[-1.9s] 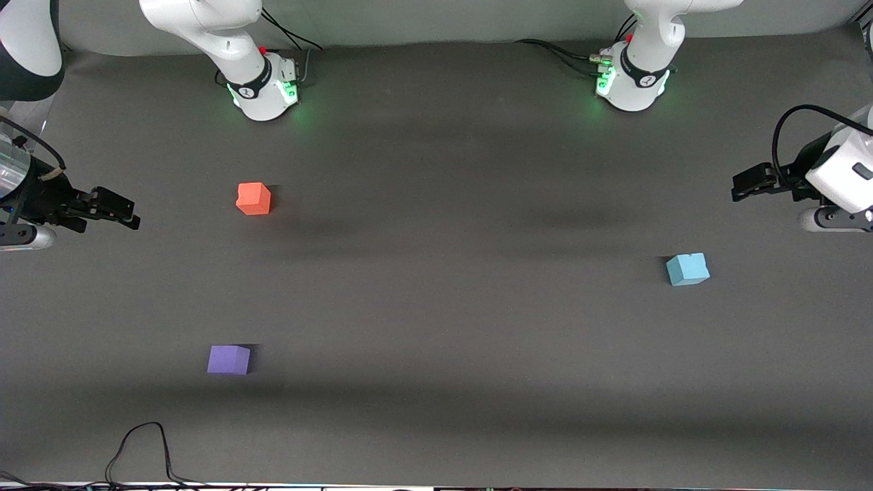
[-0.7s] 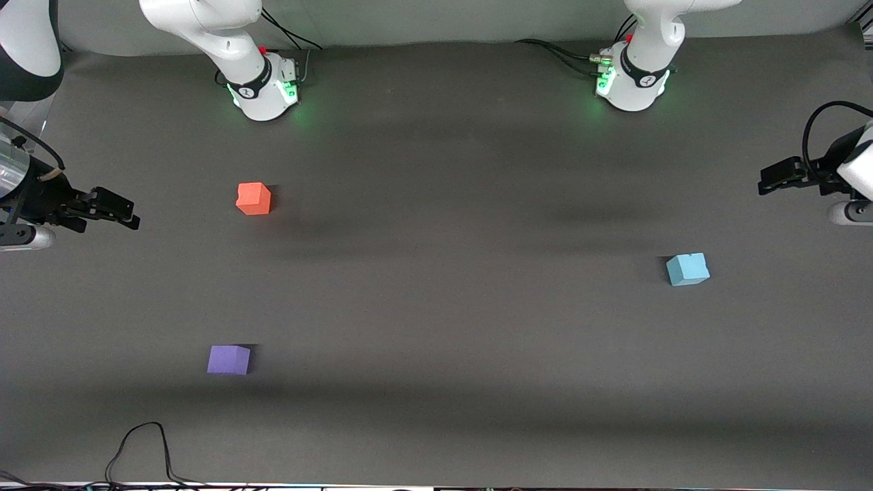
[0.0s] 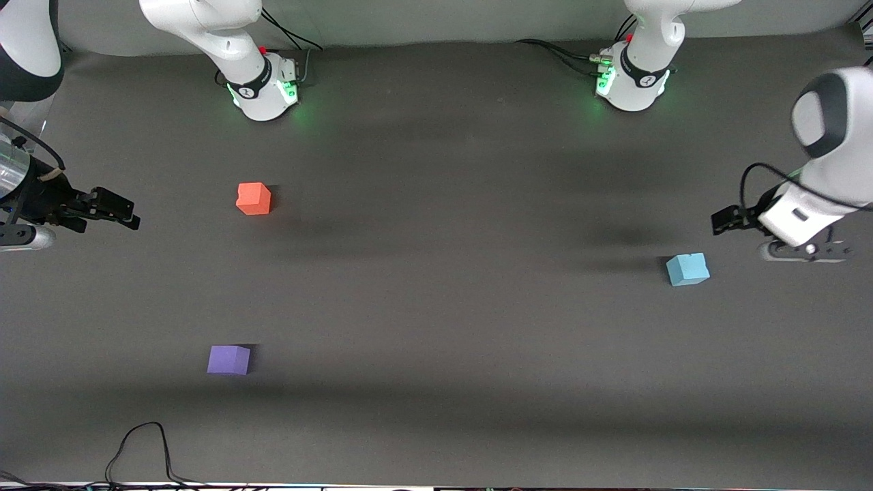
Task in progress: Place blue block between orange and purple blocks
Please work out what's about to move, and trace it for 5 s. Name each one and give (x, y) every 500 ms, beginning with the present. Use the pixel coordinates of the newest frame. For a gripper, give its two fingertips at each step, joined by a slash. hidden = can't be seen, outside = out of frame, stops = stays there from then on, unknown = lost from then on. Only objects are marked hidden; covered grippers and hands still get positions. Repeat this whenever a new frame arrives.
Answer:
light blue block: (687, 269) (687, 269) (687, 269) (688, 270) (697, 268) (718, 243) hidden (430, 221) (423, 228) stops
robot's left gripper: (716, 231)/(762, 232) (692, 260)/(733, 260) (673, 267)/(710, 267) (674, 268)/(699, 268) (688, 267)/(712, 267) (704, 240)/(733, 240) (543, 226)/(570, 223) (425, 226)/(448, 223) (407, 226)/(428, 224) (405, 234)/(440, 230) (517, 259)/(563, 254)
robot's right gripper: (87, 228)/(136, 225) (87, 228)/(136, 225) (87, 228)/(136, 225) (87, 228)/(136, 225) (87, 228)/(136, 225) (87, 228)/(135, 225) (86, 228)/(135, 225) (86, 228)/(135, 225) (85, 227)/(133, 225) (82, 237)/(130, 236) (119, 239)/(165, 234)

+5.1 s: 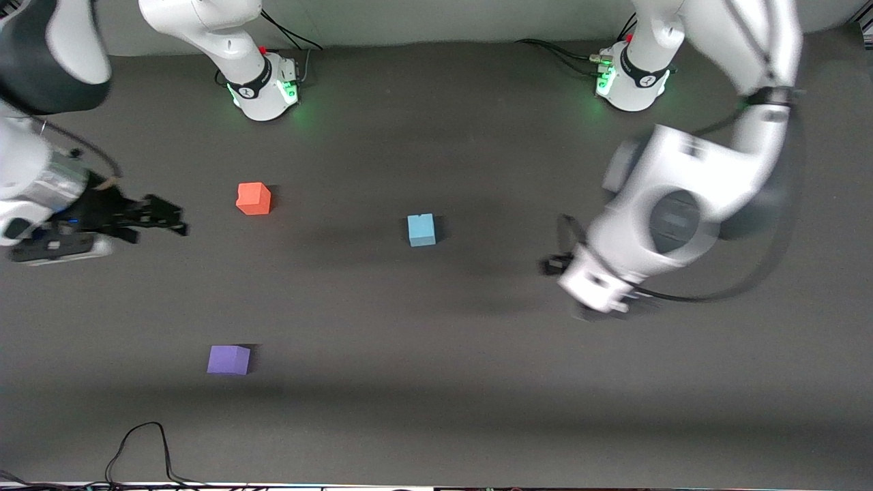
light blue block: (421, 229) (421, 229) (421, 229) hidden hidden hidden hidden (242, 249) (227, 257) (242, 262) (248, 265)
robot's left gripper: (547, 268)/(594, 262) (703, 270)/(751, 267) (741, 217)/(796, 213) (736, 209)/(791, 205) stops
robot's right gripper: (136, 238)/(182, 232) (288, 218)/(334, 211) (387, 221)/(428, 213) (395, 230)/(430, 223) (403, 236)/(437, 229) (408, 240)/(429, 236) (339, 251)/(364, 248) (211, 254)/(238, 251) (214, 267)/(238, 264) (231, 268)/(251, 265) (236, 271)/(258, 268)

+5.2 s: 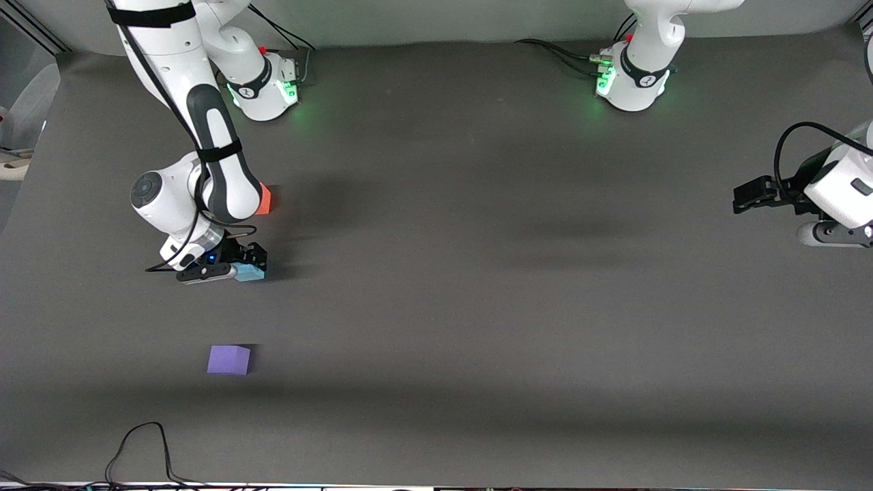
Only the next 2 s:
robot's right gripper: (235, 272)/(263, 268) (235, 280)/(267, 272) (210, 286)/(245, 278) (150, 256)/(191, 250) (115, 228)/(162, 220)

